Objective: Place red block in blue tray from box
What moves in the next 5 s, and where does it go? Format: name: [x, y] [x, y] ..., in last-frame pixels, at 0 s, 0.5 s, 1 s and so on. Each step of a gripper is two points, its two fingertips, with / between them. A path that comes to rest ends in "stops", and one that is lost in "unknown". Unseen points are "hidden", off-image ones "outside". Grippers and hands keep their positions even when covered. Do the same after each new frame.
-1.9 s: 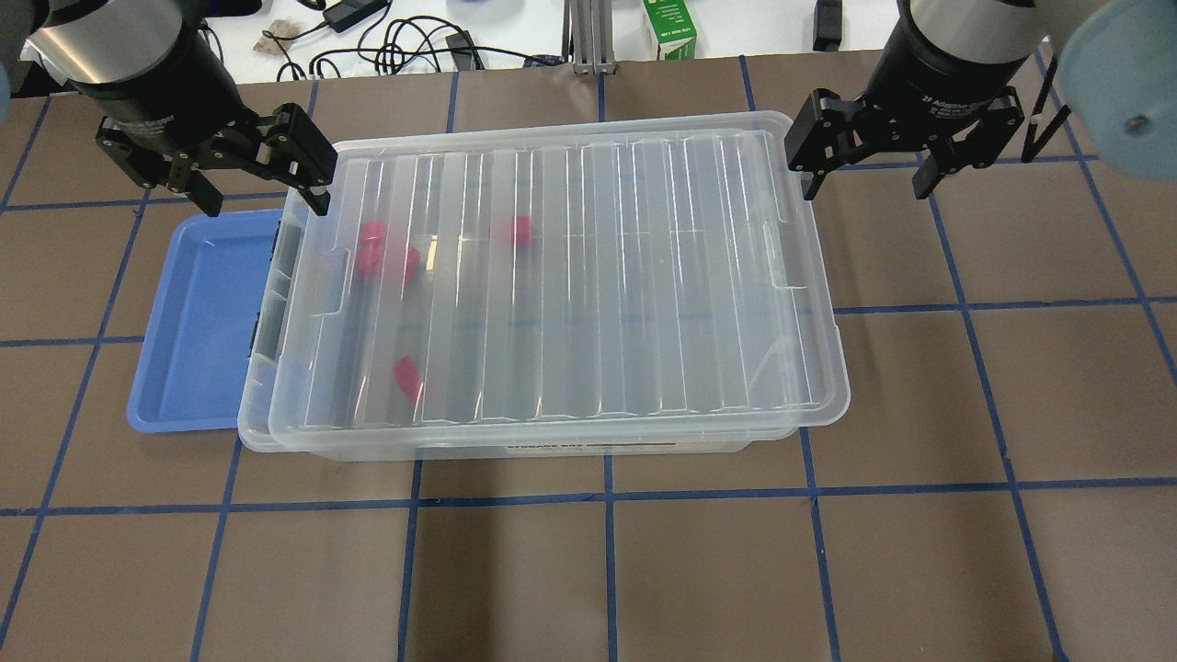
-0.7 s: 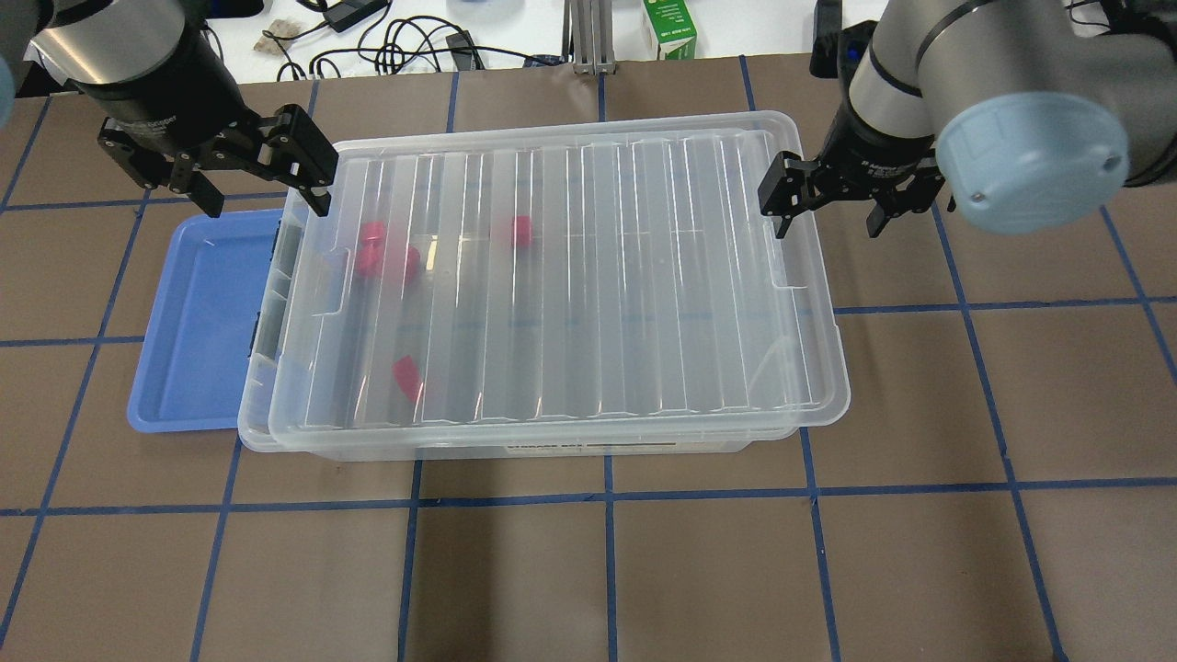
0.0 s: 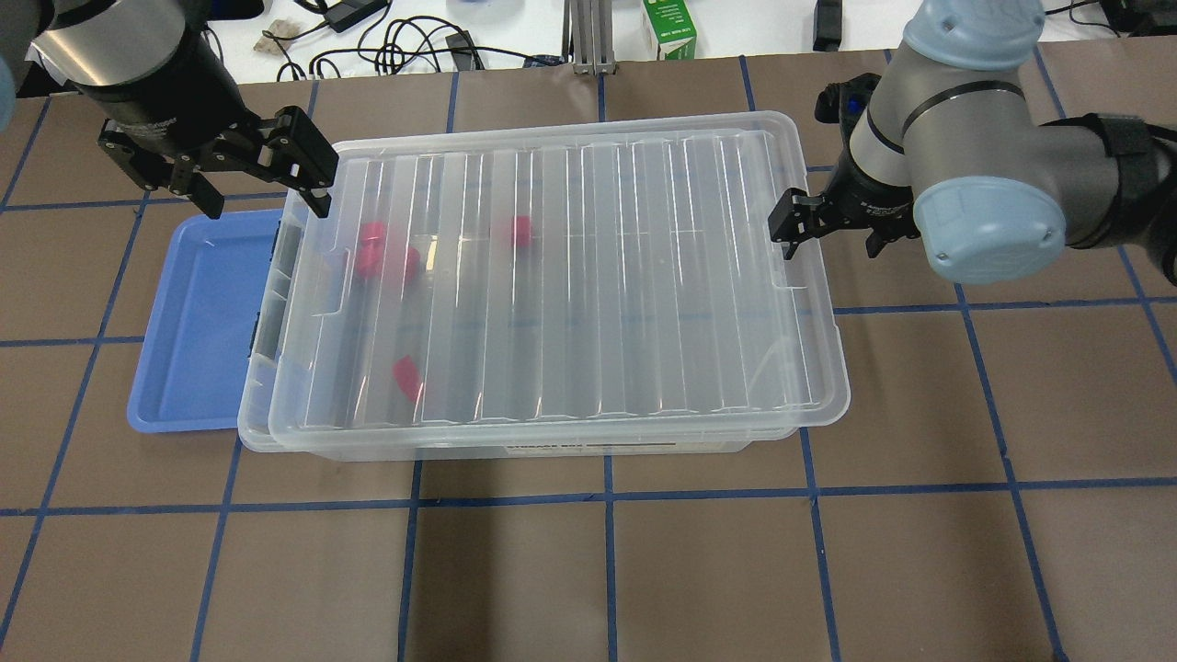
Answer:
clear plastic lid: [555, 281] [631, 276] [688, 273] [717, 272] [723, 272] stops
red block: [408, 379] [408, 379] [408, 379] [408, 379] [408, 379] [408, 379] [408, 379] [408, 379] [408, 378] [407, 374] [344, 312]
robot's left gripper: [225, 210]/[323, 208] [230, 217]/[327, 214] [228, 213]/[326, 210] [234, 209]/[330, 205] [292, 246]/[375, 234] [333, 311]/[407, 289] [356, 362]/[425, 337] [370, 382]/[435, 356] [382, 393]/[440, 369] [398, 378]/[427, 367] [372, 313]/[398, 304]
robot's right gripper: [792, 249]/[869, 249] [872, 242]/[950, 239] [945, 242]/[1026, 240] [959, 242]/[1041, 240] [968, 241]/[1050, 240] [974, 223]/[1060, 221] [915, 186]/[1013, 185] [809, 173]/[911, 177] [794, 164]/[897, 168] stops

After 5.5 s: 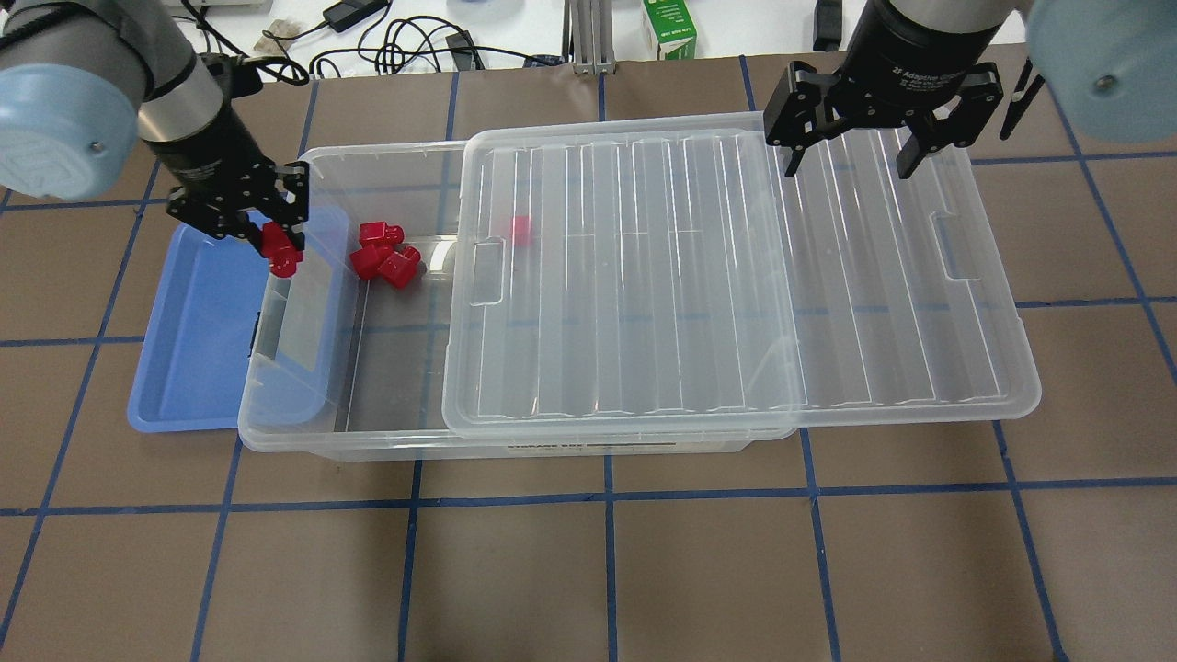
clear plastic lid: [726, 272] [726, 272] [726, 272] [726, 272] [722, 273] [717, 273] [712, 274] [665, 275] [614, 278] [573, 280] [559, 281]
red block: [280, 248] [169, 282] [177, 332] [205, 351] [213, 355] [220, 358] stops
robot's left gripper: [272, 252]/[301, 246] [159, 278]/[185, 277] [175, 329]/[199, 328] [201, 348]/[224, 346] [202, 353]/[231, 351] [156, 317]/[214, 310] [156, 234]/[235, 228] [199, 196]/[295, 192] [232, 190]/[329, 191] [226, 191]/[324, 193] [219, 203]/[319, 204]
robot's right gripper: [794, 167]/[897, 170] [796, 165]/[898, 167] [954, 151]/[1054, 148] [1039, 209]/[1127, 203] [1013, 254]/[1094, 247] [1008, 265]/[1088, 258] [990, 272]/[1069, 267] [946, 277]/[1023, 275] [888, 277]/[966, 277] [839, 281]/[917, 282] [841, 256]/[921, 255]

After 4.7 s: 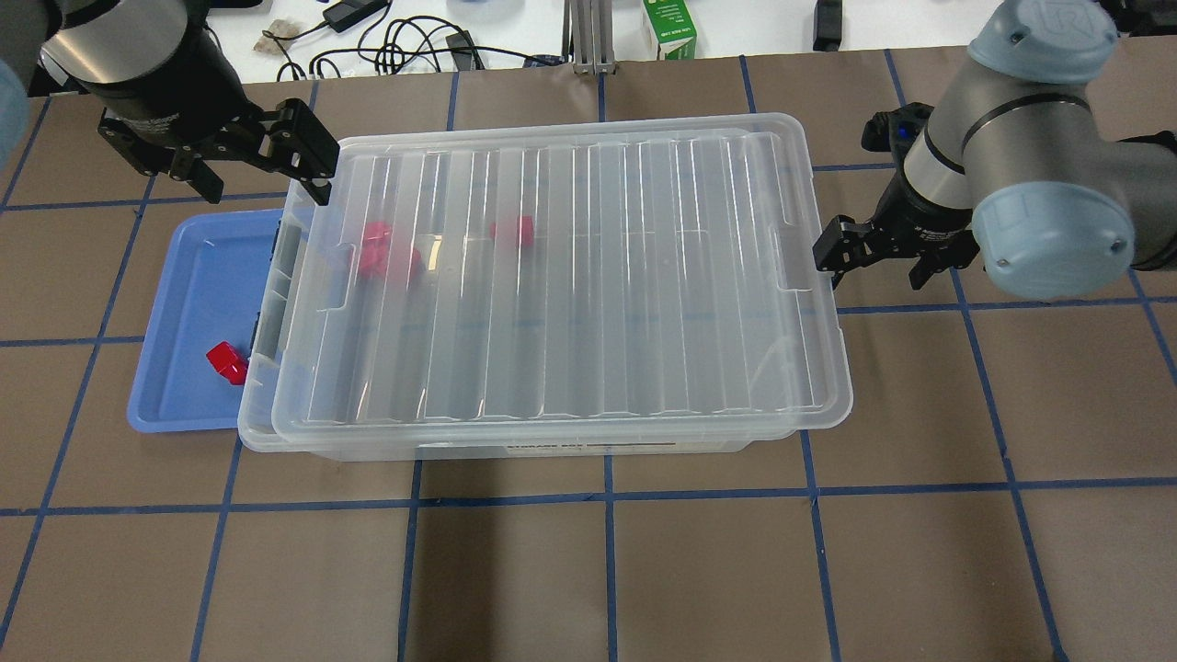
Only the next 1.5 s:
robot's right gripper: [833, 280]/[911, 281] [851, 230]/[935, 229] [842, 185]/[942, 187] [826, 181]/[927, 183]

